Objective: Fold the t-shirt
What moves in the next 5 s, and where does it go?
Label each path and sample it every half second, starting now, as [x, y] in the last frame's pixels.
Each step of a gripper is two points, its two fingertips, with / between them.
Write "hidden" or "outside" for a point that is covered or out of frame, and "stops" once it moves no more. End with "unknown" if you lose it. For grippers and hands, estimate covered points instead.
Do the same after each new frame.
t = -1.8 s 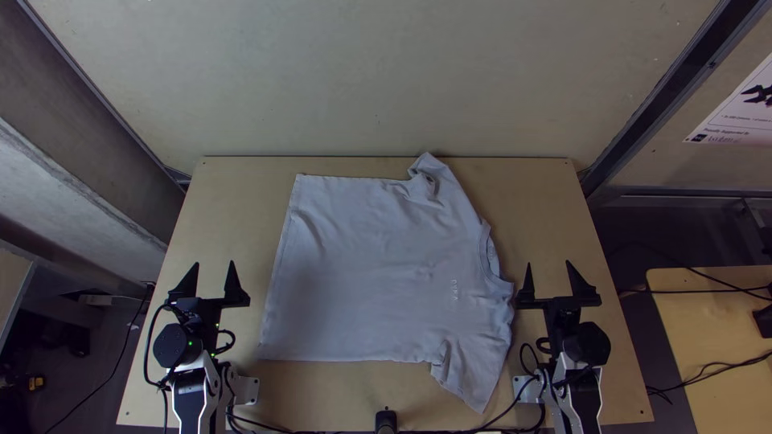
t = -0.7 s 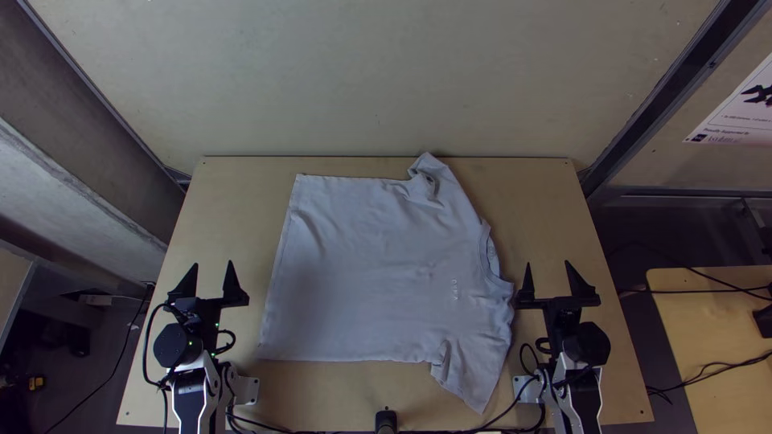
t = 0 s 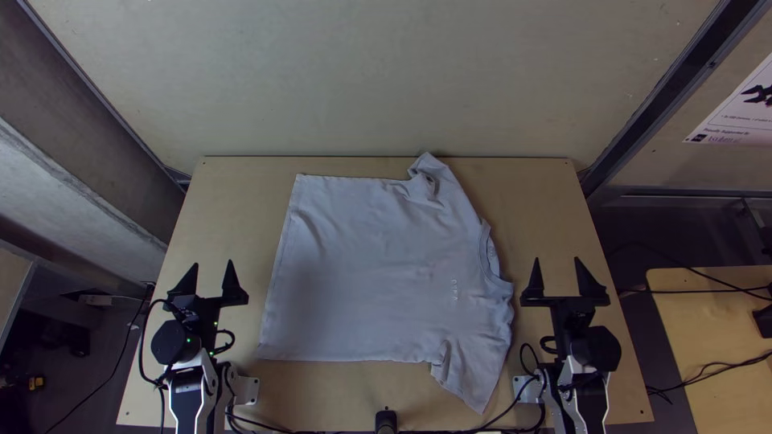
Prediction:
robot's left gripper: [197, 264]/[235, 260] [170, 206]/[212, 202] [174, 126]/[215, 122] [210, 114]/[247, 110] [257, 150]/[287, 148] [275, 170]/[303, 169] [281, 180]/[308, 180] [284, 177]/[311, 180] [281, 170]/[309, 173] [264, 176]/[293, 178] [247, 186]/[276, 190]
robot's right gripper: [534, 257]/[575, 256] [554, 207]/[602, 205] [556, 127]/[606, 125] [532, 107]/[573, 107] [513, 120]/[549, 124] [499, 132]/[532, 135] [497, 134]/[530, 138] [496, 135]/[529, 141] [472, 153]/[500, 160] [451, 162]/[477, 169] [439, 170]/[464, 177]

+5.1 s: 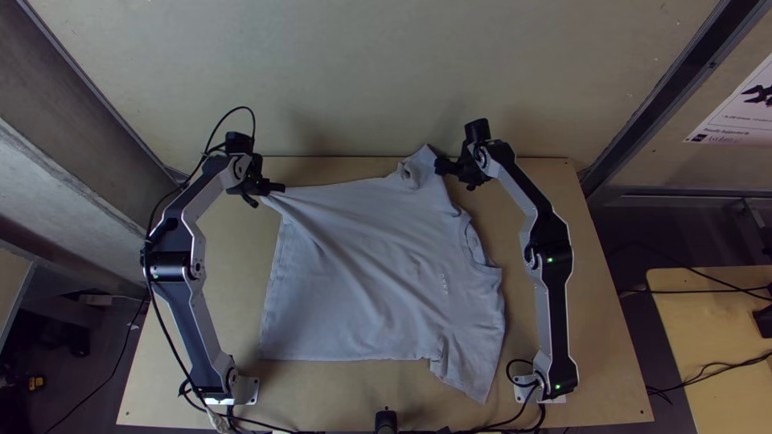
light gray t-shirt: [386, 272] [385, 272] [385, 272] [386, 269] [388, 266] [388, 272] [388, 280] [387, 288] stops
robot's left gripper: [244, 187]/[273, 191] [239, 190]/[268, 194] [244, 187]/[274, 192] [261, 164]/[291, 167] [270, 177]/[298, 178] [260, 184]/[290, 184] [249, 208]/[280, 208] [248, 240]/[279, 241] [245, 248]/[275, 249] [233, 225]/[266, 225] [220, 272]/[255, 273]
robot's right gripper: [435, 172]/[461, 179] [424, 176]/[449, 183] [421, 174]/[445, 179] [443, 165]/[468, 172] [453, 172]/[479, 179] [460, 182]/[488, 188] [460, 206]/[490, 210] [462, 240]/[492, 242] [464, 253]/[494, 254] [482, 240]/[516, 244] [497, 272]/[535, 279]

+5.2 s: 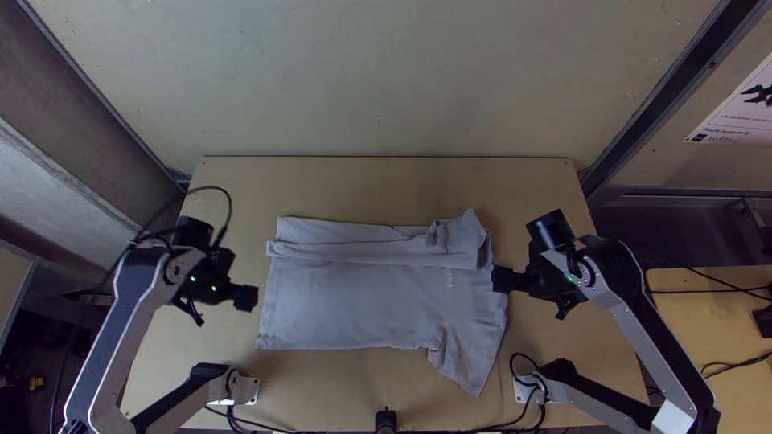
light gray t-shirt: [387, 289] [387, 289] [387, 289] [387, 289] [387, 289] [387, 287] [388, 280] [387, 264] [388, 251] stops
robot's left gripper: [221, 295]/[256, 302] [234, 326]/[266, 341] [239, 330]/[270, 346] [249, 336]/[277, 355] [250, 327]/[279, 343] [248, 323]/[279, 338] [237, 306]/[269, 317] [255, 275]/[255, 275] [264, 234]/[264, 234] [272, 228]/[272, 228] [259, 222]/[287, 227]
robot's right gripper: [492, 287]/[530, 293] [486, 303]/[523, 307] [481, 329]/[518, 333] [479, 340]/[515, 344] [472, 346]/[506, 349] [466, 351]/[500, 350] [478, 323]/[512, 326] [479, 284]/[513, 288] [479, 250]/[511, 256] [472, 239]/[503, 245] [482, 229]/[513, 230]

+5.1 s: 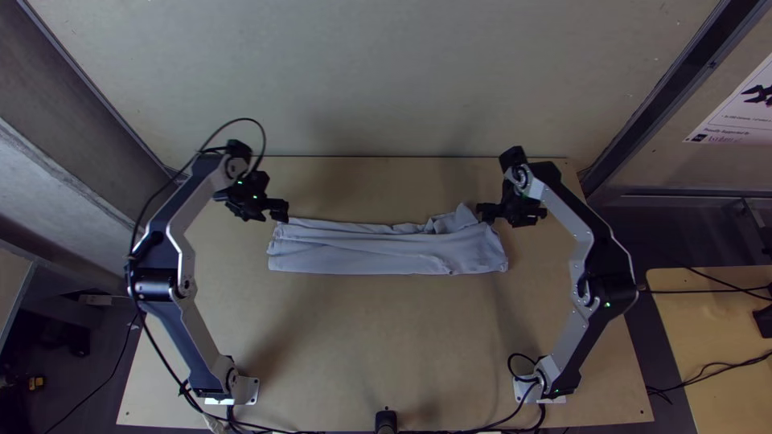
light gray t-shirt: [388, 246] [388, 246] [388, 246] [394, 246] [400, 247] [356, 244] [299, 239] [285, 237] [306, 238] [322, 240] [326, 240]
robot's left gripper: [258, 220]/[286, 222] [252, 237]/[271, 228] [258, 249]/[274, 239] [294, 245]/[311, 237] [310, 244]/[335, 241] [276, 240]/[302, 235] [190, 224]/[220, 219] [197, 223]/[231, 226] [241, 216]/[275, 226] [293, 219]/[324, 230] [343, 226]/[374, 234]
robot's right gripper: [486, 223]/[517, 226] [497, 199]/[531, 204] [500, 185]/[533, 192] [501, 182]/[535, 190] [502, 182]/[537, 190] [505, 187]/[539, 195] [505, 182]/[539, 191] [505, 180]/[539, 190] [515, 181]/[548, 192] [515, 188]/[548, 200] [516, 194]/[548, 206]

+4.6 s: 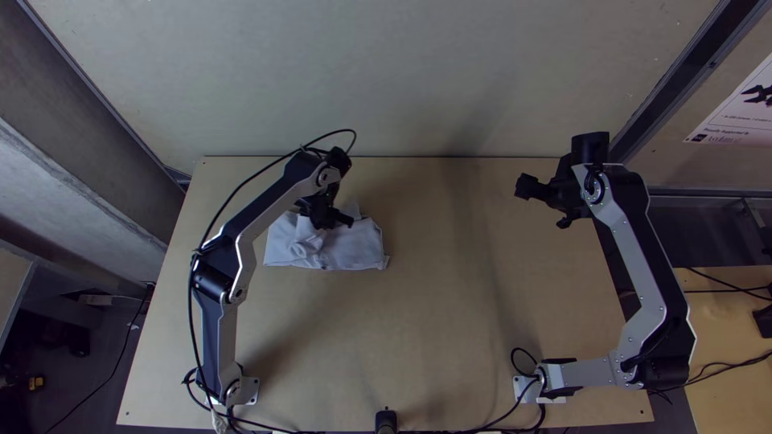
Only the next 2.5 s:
robot's left gripper: [302, 220]/[333, 232] [354, 230]/[385, 238] [346, 219]/[377, 222] [254, 153]/[293, 154] [172, 144]/[219, 141] [138, 212]/[190, 208]
robot's right gripper: [515, 190]/[548, 202] [515, 196]/[548, 208] [520, 190]/[553, 203] [549, 155]/[590, 162] [615, 154]/[677, 155] [628, 242]/[698, 244]

